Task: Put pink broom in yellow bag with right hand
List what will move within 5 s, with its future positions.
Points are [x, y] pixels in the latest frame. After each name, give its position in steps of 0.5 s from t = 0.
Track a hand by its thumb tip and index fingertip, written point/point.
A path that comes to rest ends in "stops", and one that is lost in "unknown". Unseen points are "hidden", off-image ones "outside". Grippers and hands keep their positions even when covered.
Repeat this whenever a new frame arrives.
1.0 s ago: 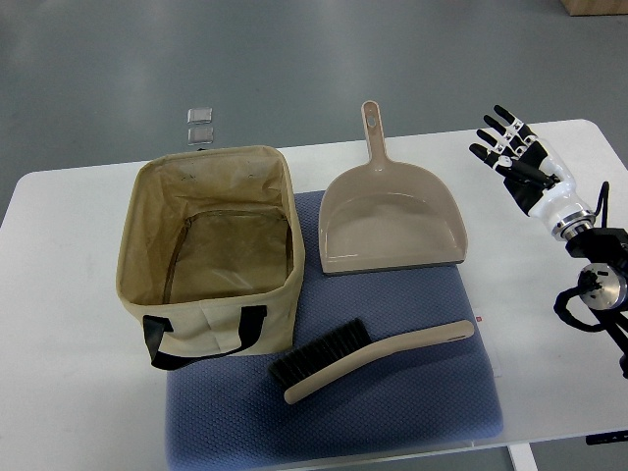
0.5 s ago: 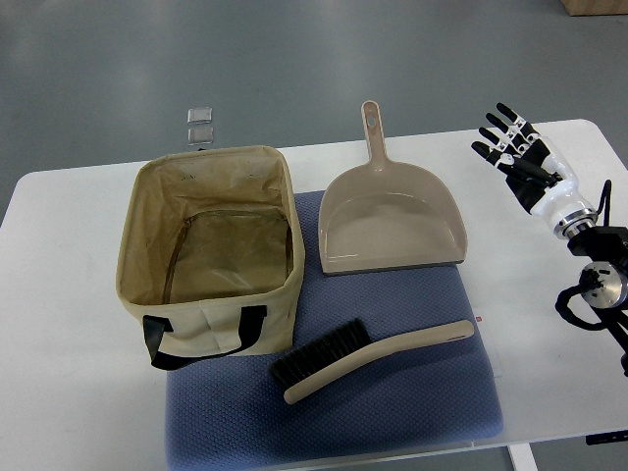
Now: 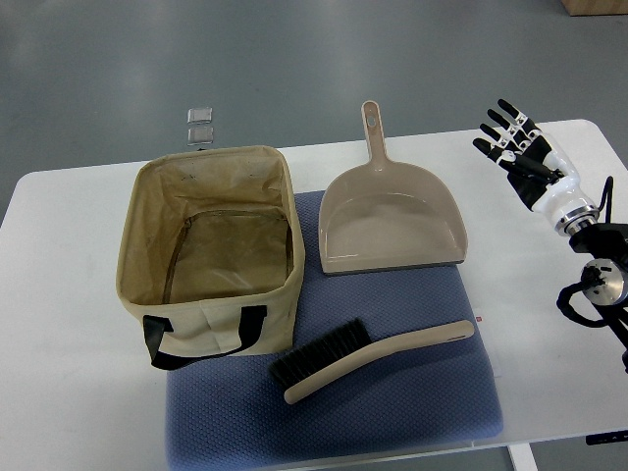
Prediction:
pink broom with black bristles: [365, 358] [365, 358] [365, 358] [365, 358] [365, 358] [365, 358] [365, 358] [365, 358] [364, 358] [361, 359] [367, 314]
white and black robot hand: [501, 162]/[475, 142] [504, 157]/[479, 137] [493, 162]/[462, 145] [440, 172]/[440, 134] [405, 286]/[358, 206] [419, 350]/[350, 296] [426, 358]/[360, 318] [425, 353]/[374, 326] [423, 348]/[384, 329] [416, 341]/[389, 326] [422, 289]/[402, 277]

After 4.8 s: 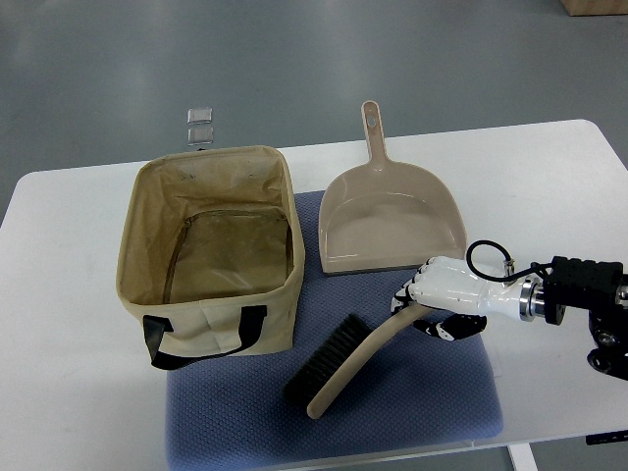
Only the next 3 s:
pink broom with black bristles: [359, 351] [379, 257] [424, 151] [333, 184] [255, 208] [222, 220] [222, 220]
white and black robot hand: [415, 324]/[394, 312] [434, 235]/[416, 225] [485, 136]/[471, 121] [388, 152]/[366, 133] [338, 185]/[289, 117] [382, 113]/[379, 33] [516, 94]/[490, 72]

